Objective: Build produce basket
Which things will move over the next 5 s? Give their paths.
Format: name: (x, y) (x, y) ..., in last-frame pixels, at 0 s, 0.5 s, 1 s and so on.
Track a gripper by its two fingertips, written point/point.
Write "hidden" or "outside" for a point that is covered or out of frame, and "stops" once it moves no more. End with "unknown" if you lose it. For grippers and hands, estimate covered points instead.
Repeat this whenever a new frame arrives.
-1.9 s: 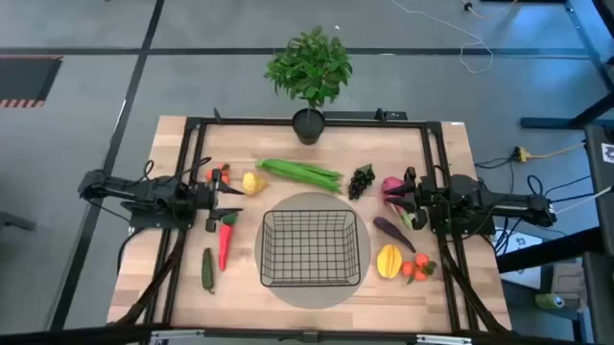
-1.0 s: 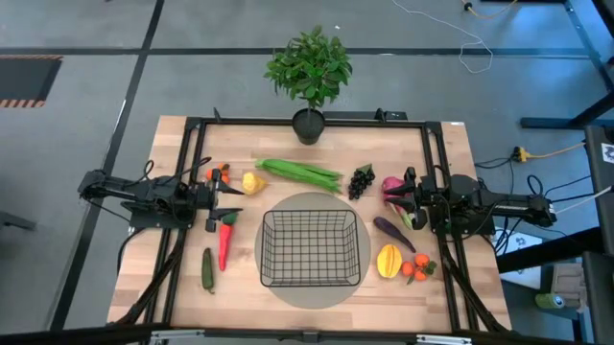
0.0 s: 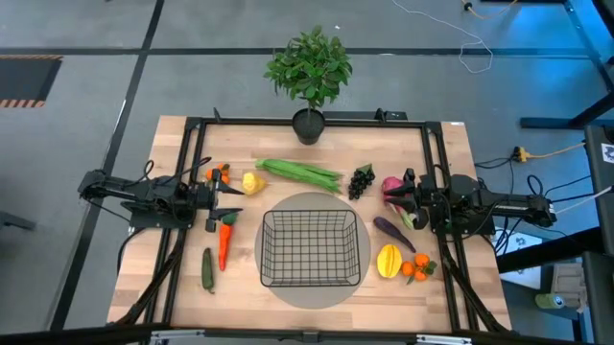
robot's left gripper: (244, 195)/(243, 209) (244, 195)/(243, 209) (244, 195)/(243, 209) (244, 195)/(243, 209) (244, 195)/(243, 209) (244, 194)/(243, 208) (242, 190)/(240, 204) (239, 175)/(240, 188) (238, 172)/(240, 185) (236, 171)/(236, 183) (225, 158)/(228, 171)
robot's right gripper: (386, 200)/(384, 194) (384, 198)/(383, 193) (384, 194)/(383, 188) (383, 195)/(383, 189) (383, 195)/(383, 189) (383, 195)/(383, 189) (384, 183)/(386, 176) (387, 173)/(390, 167) (388, 172)/(390, 166) (398, 163)/(400, 157) (424, 139)/(430, 135)

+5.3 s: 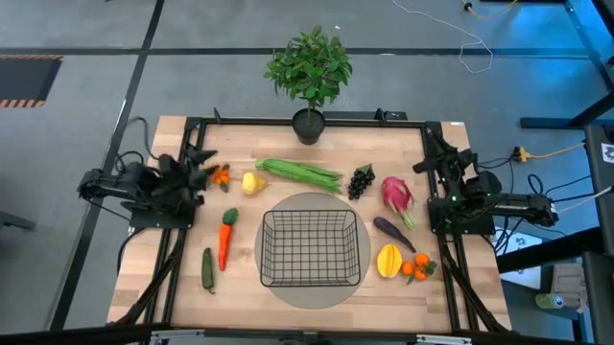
robot's left gripper: (215, 150)/(217, 163) (210, 146)/(215, 160) (221, 154)/(221, 166) (225, 174)/(220, 186) (219, 198)/(208, 212) (229, 185)/(221, 198) (242, 168)/(245, 181) (226, 168)/(236, 175) (221, 175)/(231, 182) (212, 174)/(223, 180) (207, 175)/(218, 181)
robot's right gripper: (429, 133)/(434, 132) (417, 139)/(422, 137) (417, 140)/(420, 137) (401, 158)/(401, 154) (401, 163)/(401, 159) (423, 193)/(417, 187) (398, 186)/(397, 181) (391, 178)/(395, 174) (383, 178)/(387, 174) stops

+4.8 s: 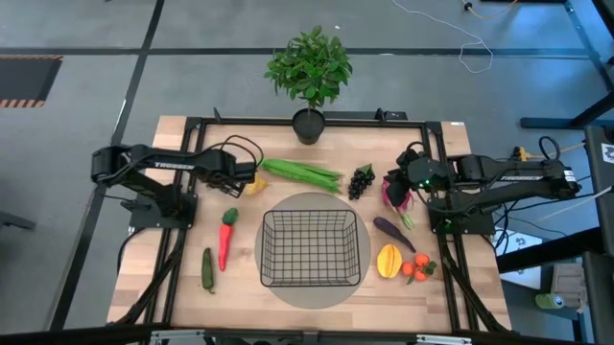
orange tangerine cluster: hidden hidden hidden hidden hidden (291, 195) (289, 230) (283, 243) stops
robot's left gripper: (208, 176)/(219, 182) (209, 174)/(220, 180) (213, 176)/(218, 178) (216, 174)/(216, 174) (250, 161)/(250, 161) (285, 211)/(285, 211) (284, 224)/(284, 226) (284, 215)/(284, 223) (246, 224)/(248, 231) (224, 230)/(228, 234) (230, 245)/(234, 249)

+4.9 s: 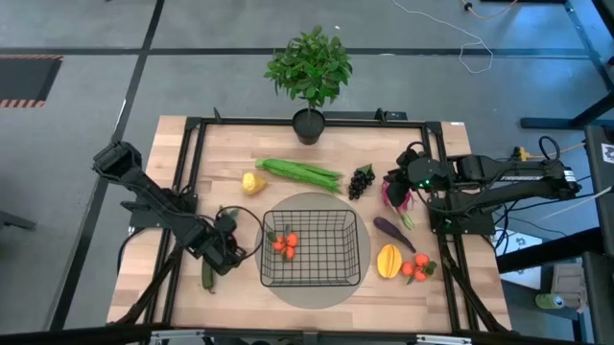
dark green pepper: (207, 270) (204, 269) hidden hidden (216, 267) (219, 264) hidden hidden hidden hidden hidden
carrot with green top: (224, 237) (213, 233) (208, 233) (203, 233) (210, 228) (214, 226) stops
robot's left gripper: (229, 245)/(234, 248) (231, 252)/(235, 256) (207, 269)/(211, 274) (191, 275)/(195, 281) (206, 260)/(210, 264) (215, 250)/(219, 255) (215, 248)/(222, 256) (217, 261)/(222, 270) (227, 256)/(226, 267) (231, 252)/(228, 262) (225, 247)/(223, 257)

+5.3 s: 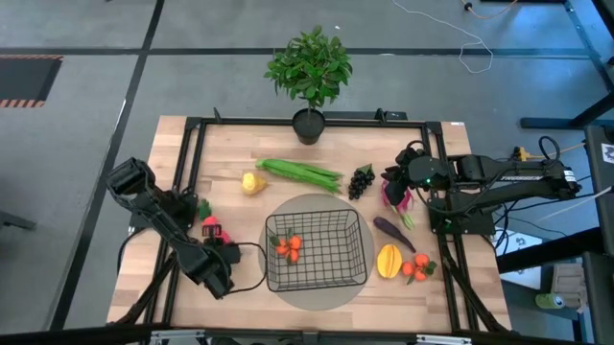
dark green pepper: hidden hidden hidden hidden hidden (302, 224) (321, 238) stops
robot's left gripper: (220, 251)/(220, 261) (216, 256)/(218, 261) (213, 257)/(213, 257) (222, 237)/(222, 237) (274, 212)/(274, 212) (304, 225)/(304, 230) (300, 226)/(300, 234) (283, 231)/(284, 238) (272, 224)/(273, 230) (282, 216)/(283, 222) (235, 206)/(237, 212)

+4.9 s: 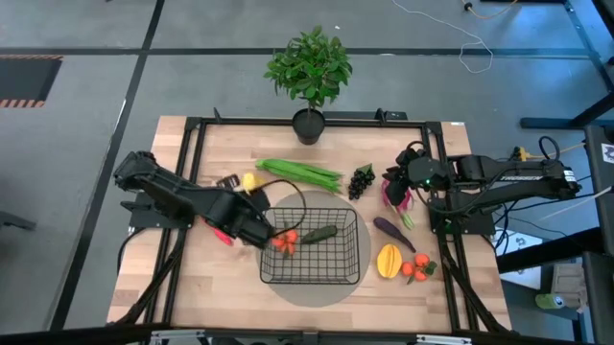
carrot with green top: (213, 219) (213, 219) (214, 219) (217, 216) (221, 213) (221, 213) (220, 214) (219, 215) (219, 216) (221, 209) (239, 195)
robot's left gripper: (247, 202)/(250, 208) (211, 212)/(215, 217) (210, 235)/(214, 240) (232, 209)/(235, 213) (226, 200)/(230, 205) (229, 198)/(231, 204) (231, 200)/(234, 209) (229, 207)/(232, 216) (226, 213)/(230, 221) (229, 207)/(231, 210) (263, 188)/(264, 191)

